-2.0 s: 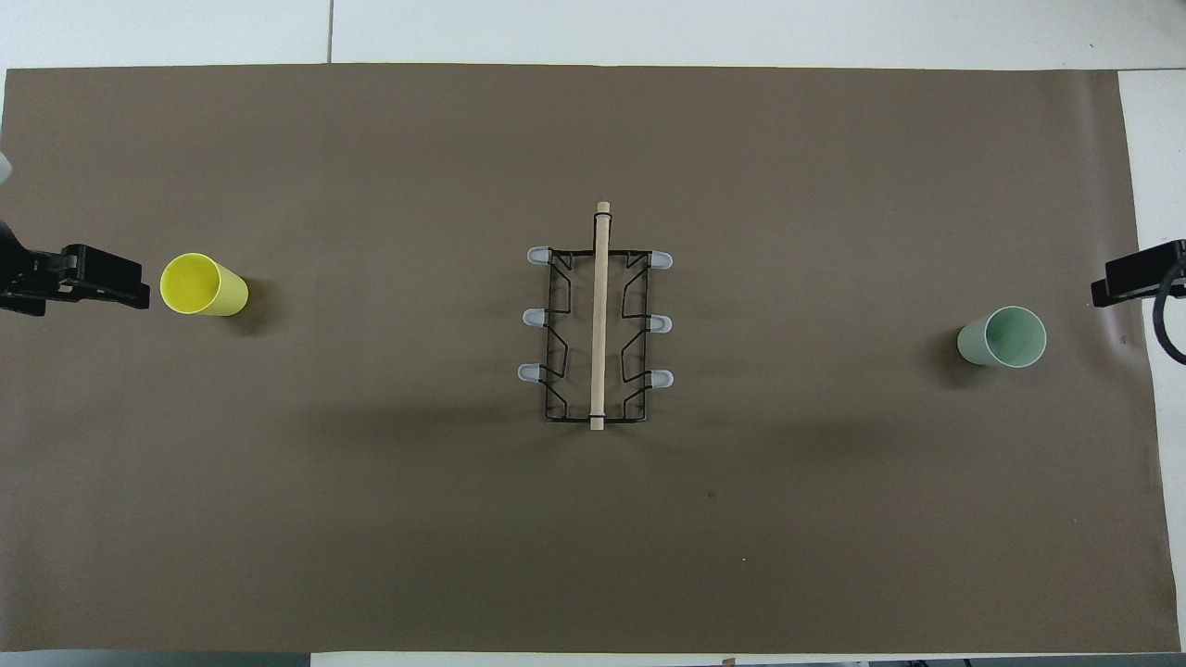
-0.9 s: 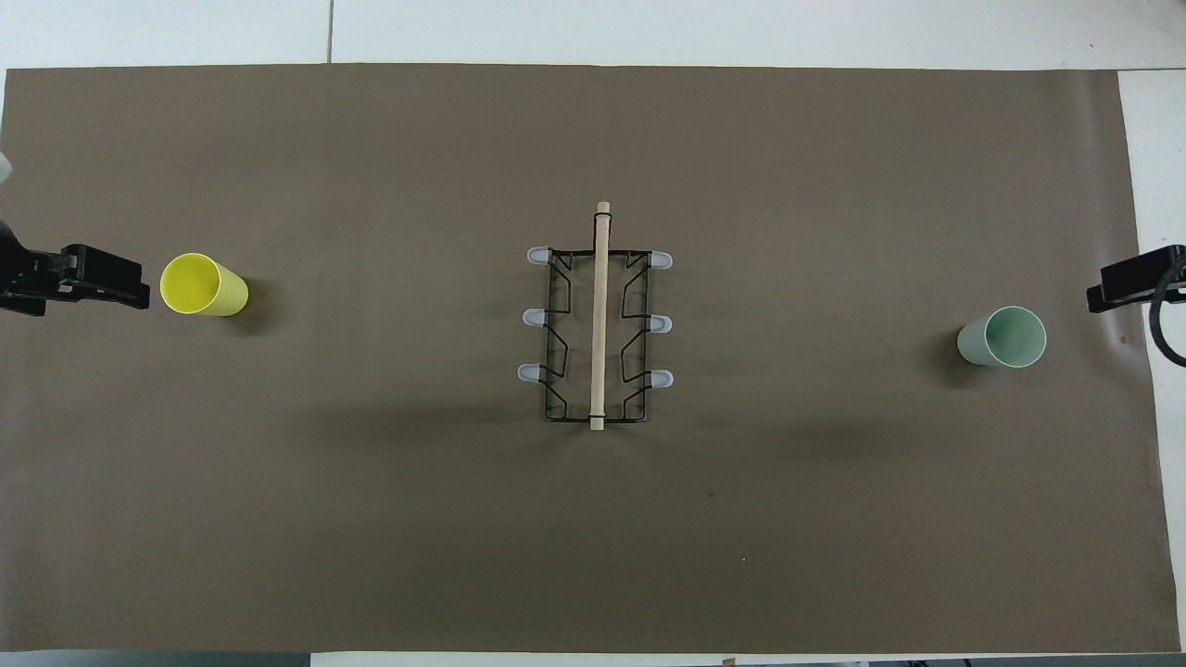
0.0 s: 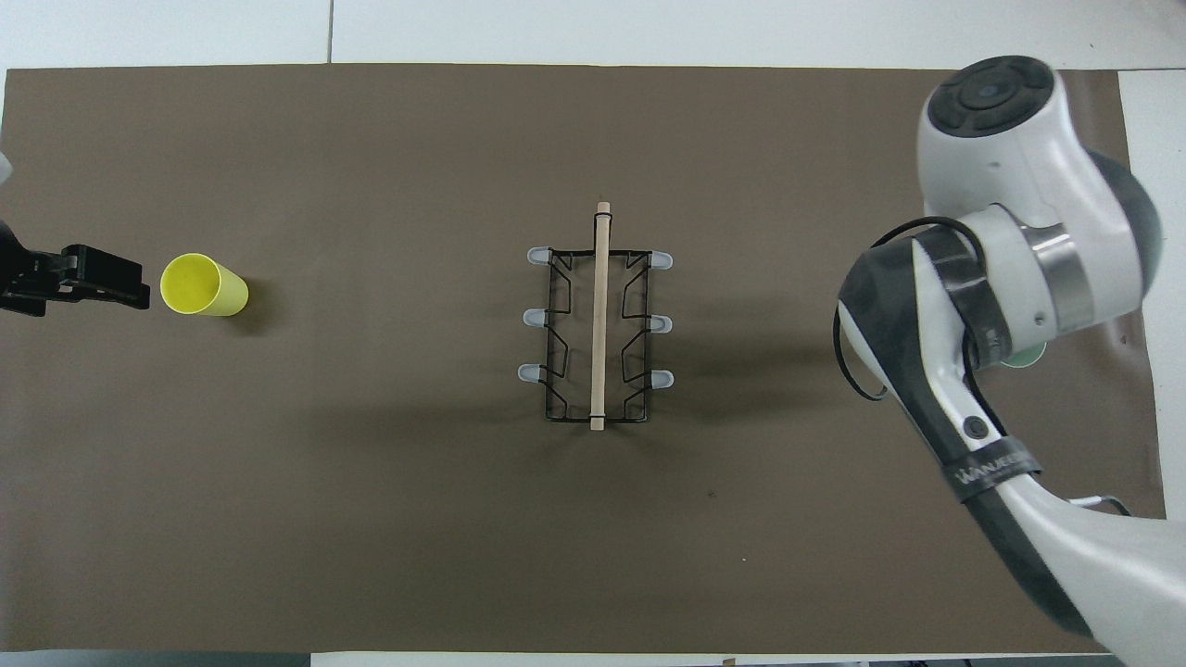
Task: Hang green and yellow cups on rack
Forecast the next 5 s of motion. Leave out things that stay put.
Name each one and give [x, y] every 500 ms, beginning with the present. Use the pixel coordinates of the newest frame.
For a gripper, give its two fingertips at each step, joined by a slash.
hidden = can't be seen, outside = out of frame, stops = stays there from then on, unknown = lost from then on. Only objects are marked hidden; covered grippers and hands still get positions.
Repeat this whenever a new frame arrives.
yellow cup: [202, 285] [202, 285] [202, 285] [202, 285] [202, 285] [202, 285] [202, 285] [205, 284] [201, 260] [149, 240] [232, 260]
green cup: [1004, 337] [1004, 337] [1004, 337] [1004, 337] [1004, 337] [1004, 337] [1010, 337] [1017, 331] [1058, 298] hidden [1028, 298]
robot's left gripper: [137, 296]/[37, 304] [137, 296]/[38, 304] [154, 299]/[54, 305] [124, 243]/[66, 309] [138, 228]/[124, 304] [127, 252]/[135, 319] [175, 265]/[194, 325] [207, 254]/[230, 312] [212, 242]/[230, 284] [155, 211]/[168, 264] [220, 217]/[204, 274]
robot's right gripper: [1023, 277]/[956, 332] [957, 286]/[941, 356] [932, 289]/[939, 358] [942, 298]/[959, 363] [960, 304]/[977, 368] [979, 303]/[997, 366] [993, 306]/[1011, 369] [1006, 307]/[1021, 352] [1044, 266]/[1053, 315] [1113, 270]/[1096, 322] [1063, 275]/[1032, 321]

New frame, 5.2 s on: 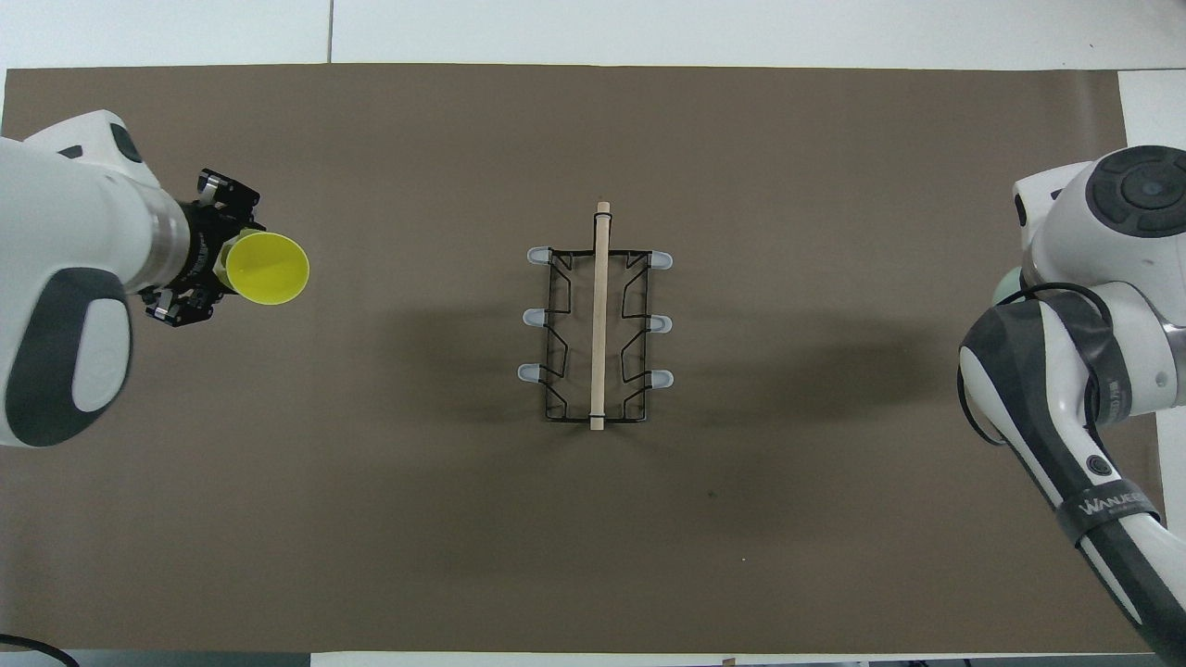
yellow cup: [263, 267] hidden [418, 332] [462, 342] [499, 364] [519, 368] [530, 371] hidden [543, 374] stops
green cup: [1028, 298] [972, 317] [950, 323] [926, 332] [912, 332] [886, 347] [838, 363] [760, 368] [698, 365] [671, 369] [666, 376]
robot's left gripper: [254, 227]/[232, 282] [345, 254]/[324, 311] [424, 314]/[402, 367] [467, 311]/[445, 364] [502, 331]/[476, 381] [521, 349]/[497, 400] [547, 339]/[511, 415] [464, 325]/[396, 385] [355, 305]/[265, 331] [201, 278]/[108, 295] [94, 297]/outside
robot's right gripper: [1056, 283]/[1024, 328] [987, 306]/[953, 344] [947, 308]/[927, 338] [902, 316]/[897, 345] [882, 311]/[886, 340] [866, 315]/[869, 356] [801, 339]/[804, 390] [736, 335]/[727, 383] [670, 338]/[654, 382] [663, 337]/[645, 381] [659, 345]/[640, 388]

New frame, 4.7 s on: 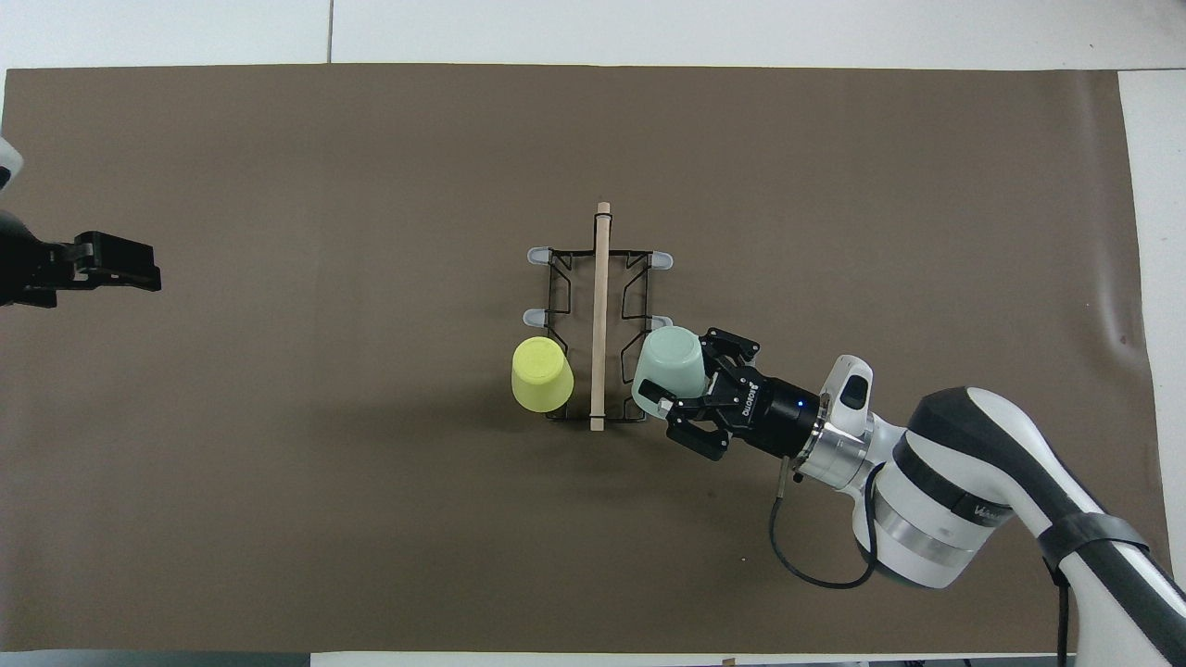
robot's left gripper: [149, 277]/[49, 294] [80, 307]/outside [70, 319]/outside [74, 317]/outside [88, 299]/outside [101, 299]/[0, 307] stops
robot's right gripper: [660, 341]/[641, 384] [657, 349]/[637, 392] [653, 358]/[634, 399] [673, 341]/[648, 401] [814, 310]/[803, 374] [949, 282]/[947, 341] [991, 266]/[969, 317] [1101, 284]/[1033, 324] [1174, 304]/[1073, 322] [1169, 316]/[1067, 326] [1181, 334]/[1078, 341]

